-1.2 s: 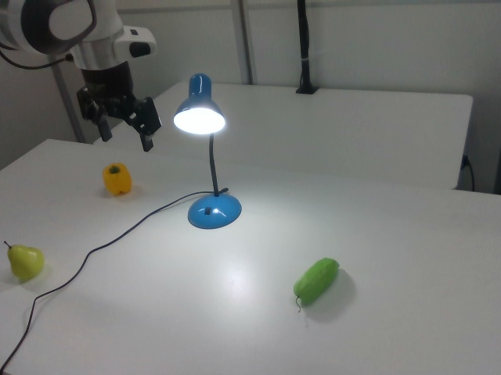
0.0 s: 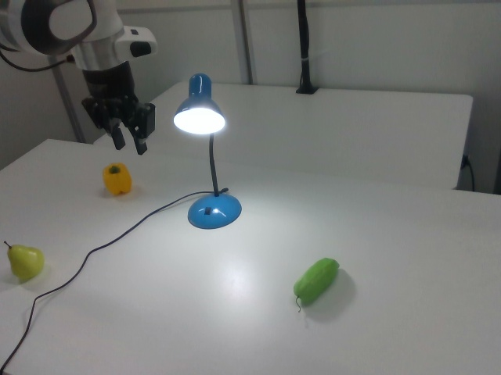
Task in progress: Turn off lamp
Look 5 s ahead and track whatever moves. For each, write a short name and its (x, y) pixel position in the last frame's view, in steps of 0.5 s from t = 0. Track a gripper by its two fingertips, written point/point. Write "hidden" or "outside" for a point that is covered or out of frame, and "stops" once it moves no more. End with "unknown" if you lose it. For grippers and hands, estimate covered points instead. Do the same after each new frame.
gripper: (153, 152)/(133, 147) (142, 151)/(141, 151) (139, 156)/(138, 156) (132, 187)/(131, 187) (148, 220)/(148, 219) (163, 232)/(163, 232) (179, 222)/(179, 222) (194, 215)/(194, 215) (211, 202)/(211, 202) (217, 202)/(217, 202) (222, 205)/(222, 205)

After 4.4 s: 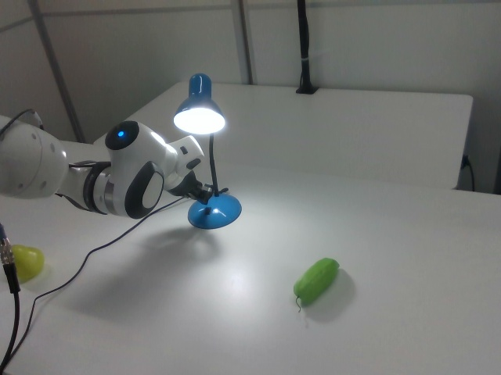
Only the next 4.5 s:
gripper: (217, 201)/(216, 201) (220, 204)/(220, 204) (223, 208)/(222, 208) (222, 207)/(222, 207) (221, 208)/(221, 208) (217, 217)/(217, 217) (202, 234)/(201, 234) (156, 218)/(130, 215) (132, 170)/(98, 165) (151, 147)/(117, 137)

